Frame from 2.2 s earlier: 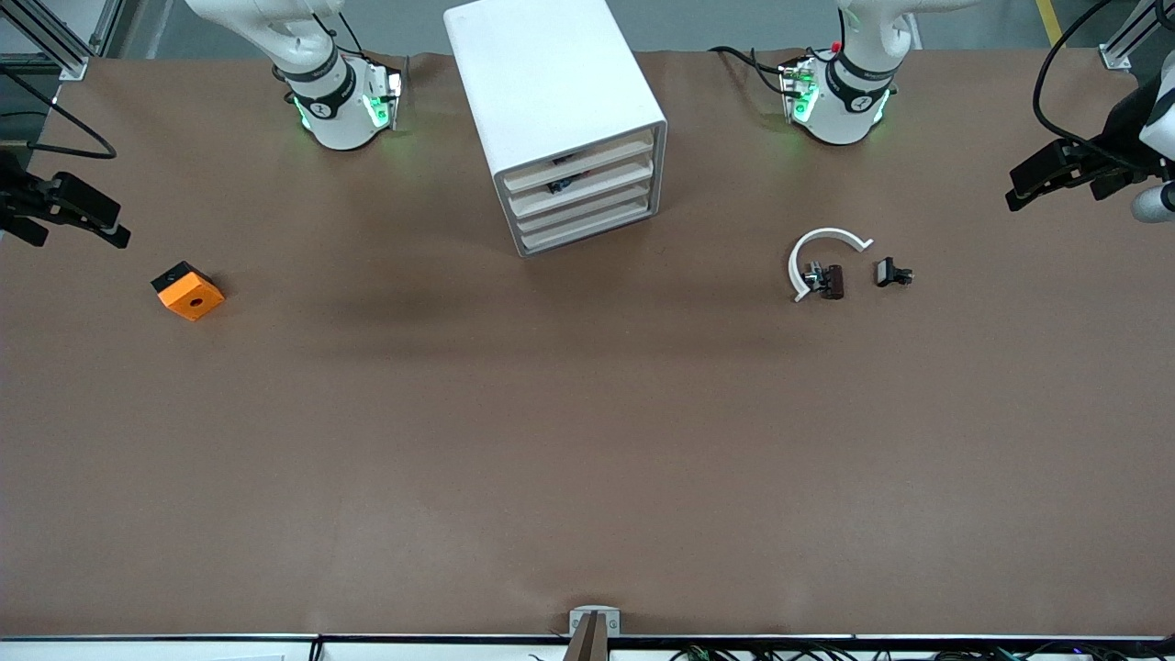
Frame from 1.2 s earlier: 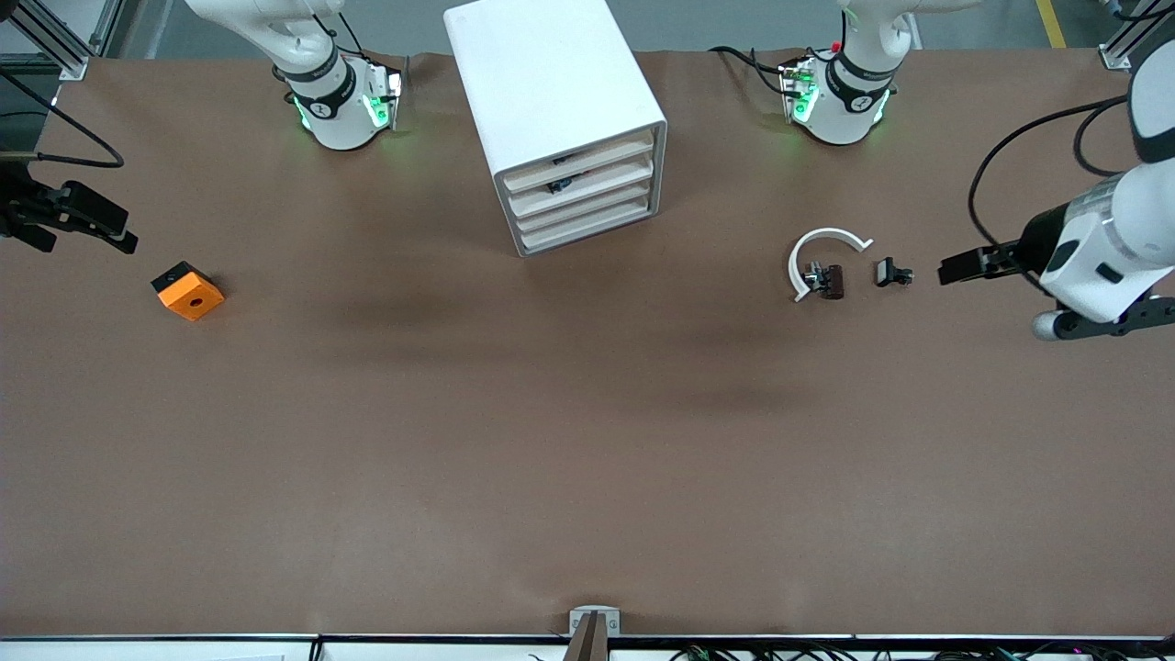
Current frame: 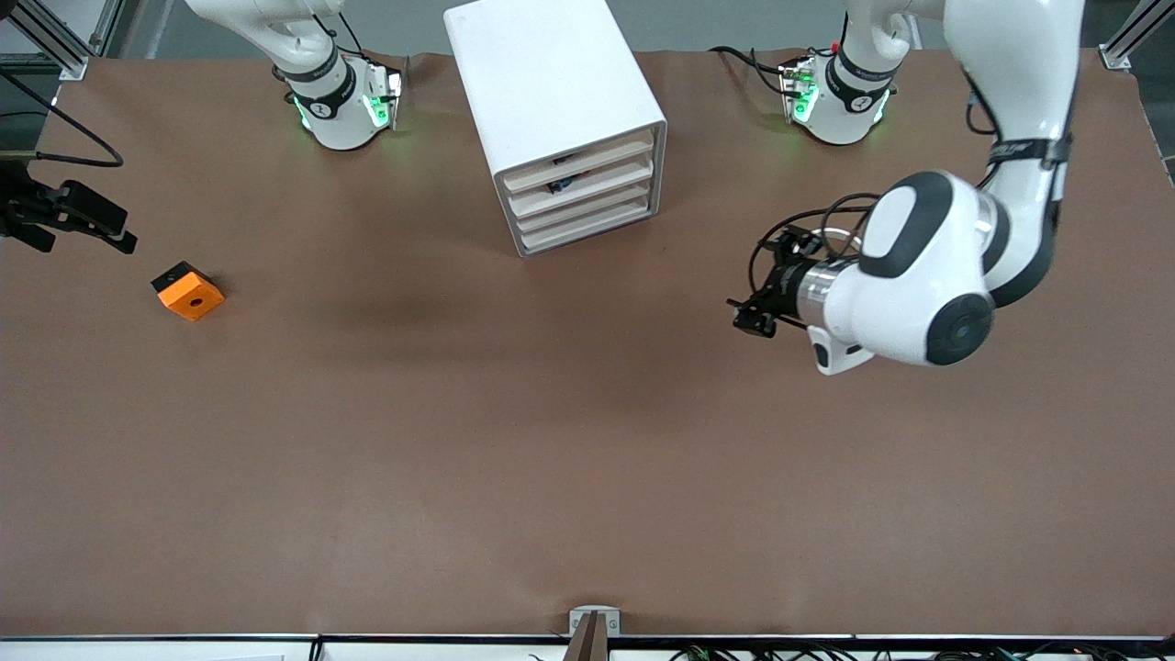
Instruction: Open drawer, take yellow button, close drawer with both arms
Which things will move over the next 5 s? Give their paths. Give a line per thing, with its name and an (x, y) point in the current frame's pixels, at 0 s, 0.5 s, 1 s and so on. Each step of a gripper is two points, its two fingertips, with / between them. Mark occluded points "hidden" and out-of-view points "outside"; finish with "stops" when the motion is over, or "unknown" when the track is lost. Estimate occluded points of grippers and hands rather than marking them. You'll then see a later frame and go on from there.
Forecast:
white top drawer: (576, 147) (576, 147) (576, 147) (576, 147) (576, 147) (578, 154) (591, 183) (595, 194) stops
robot's left gripper: (733, 299)/(761, 245) (666, 274)/(674, 221) (628, 228)/(625, 187) (608, 182)/(602, 158) (600, 160)/(596, 144) (602, 161)/(601, 155) (627, 215)/(626, 210) (641, 259)/(638, 234) (706, 333)/(704, 286) (800, 366)/(802, 309) (859, 364)/(882, 308)
robot's right gripper: (56, 249)/(132, 250) (53, 249)/(128, 250) (49, 249)/(125, 250) (45, 248)/(121, 250) (44, 256)/(121, 258) (77, 279)/(153, 277) (196, 301)/(264, 309) (371, 275)/(427, 304) (498, 260)/(541, 298) (543, 231)/(583, 271) (560, 207)/(600, 245)

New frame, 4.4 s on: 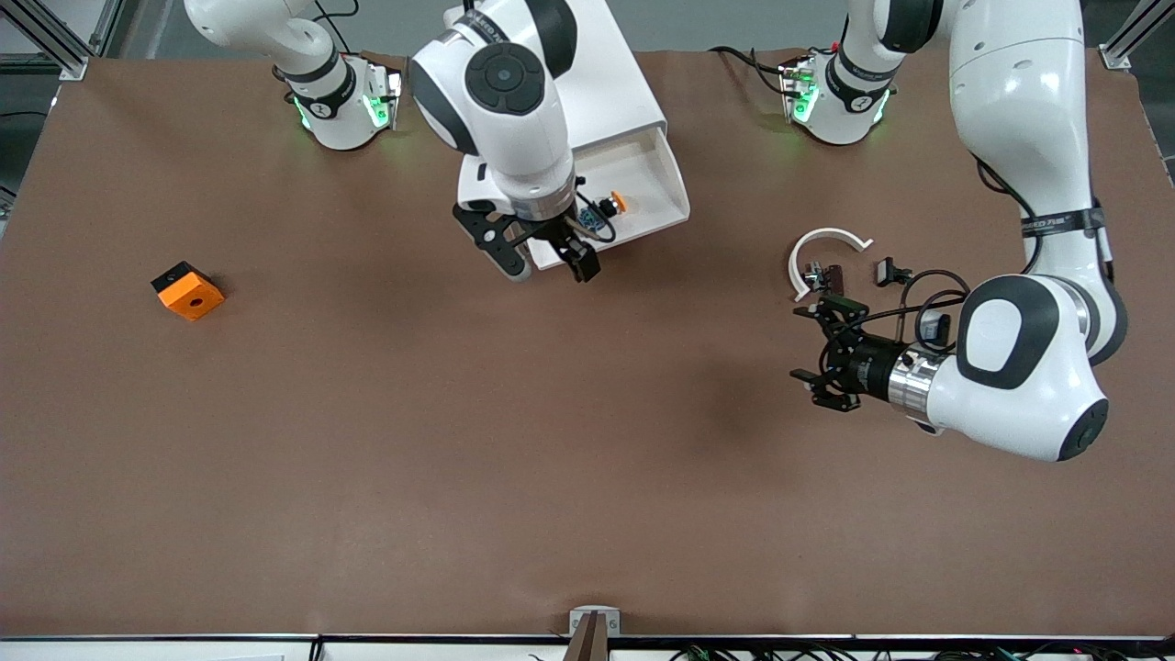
white top drawer: (595, 195) (595, 195) (595, 195) (595, 195) (595, 195) (595, 195) (595, 195) (593, 191) (588, 179) (582, 163) (577, 148)
yellow-capped push button: (599, 215) (599, 215) (599, 215) (599, 215) (599, 215) (583, 211) (453, 224) (274, 280) (213, 324) (226, 339) (240, 354)
robot's left gripper: (792, 367)/(794, 310) (856, 365)/(875, 308) (883, 351)/(928, 305) (864, 342)/(917, 308) (792, 330)/(849, 305) (734, 328)/(792, 309) (666, 317)/(721, 300) (610, 275)/(662, 261) (569, 224)/(618, 209) (553, 193)/(601, 176) (560, 205)/(607, 185)
robot's right gripper: (539, 235)/(579, 275) (562, 207)/(602, 245) (555, 208)/(593, 245) (565, 197)/(607, 232) (577, 204)/(600, 223) (582, 203)/(601, 218) (449, 217)/(476, 230) (215, 297)/(246, 298) (184, 355)/(213, 351) (200, 368)/(226, 364) (227, 365)/(251, 361)

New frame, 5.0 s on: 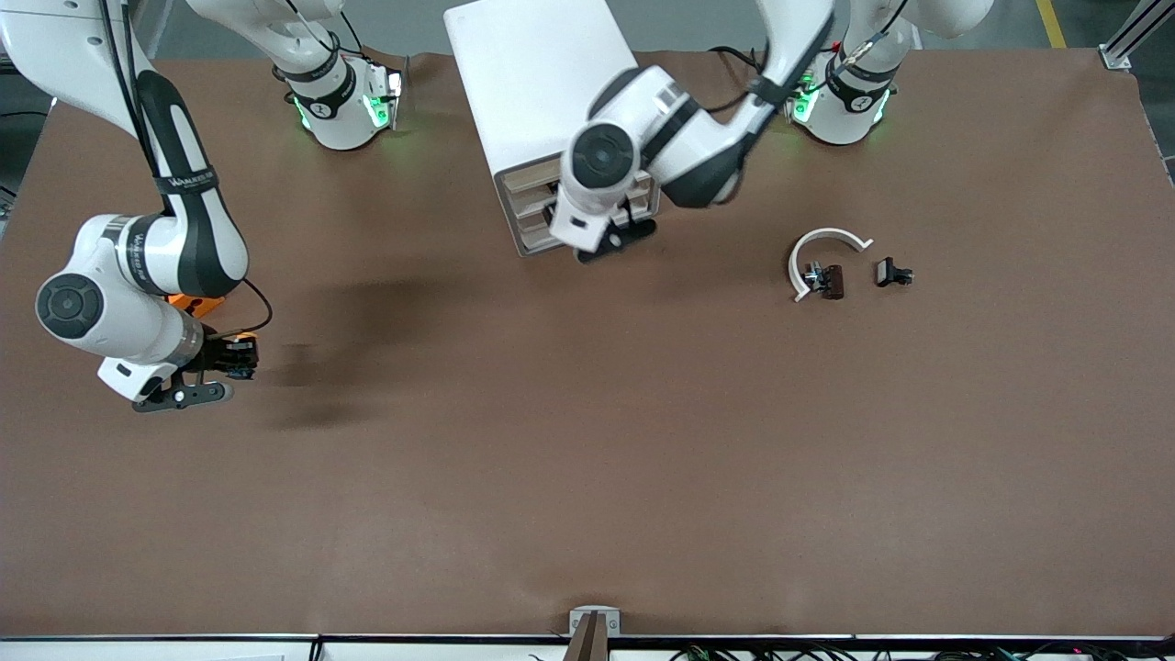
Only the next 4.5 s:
yellow-capped push button: (241, 354) (256, 361) (265, 365) stops
robot's left gripper: (562, 210)/(609, 189) (717, 358)/(767, 326) (856, 373)/(919, 348) (956, 270)/(1033, 260) (985, 216)/(1062, 208) (978, 211)/(1054, 203) stops
robot's right gripper: (228, 365)/(252, 361) (246, 373)/(269, 368) (250, 375)/(272, 371) (252, 376)/(275, 372) (254, 376)/(276, 372) (244, 377)/(282, 370) (215, 365)/(267, 356) (181, 340)/(239, 336) (139, 309)/(202, 306) (83, 279)/(155, 278)

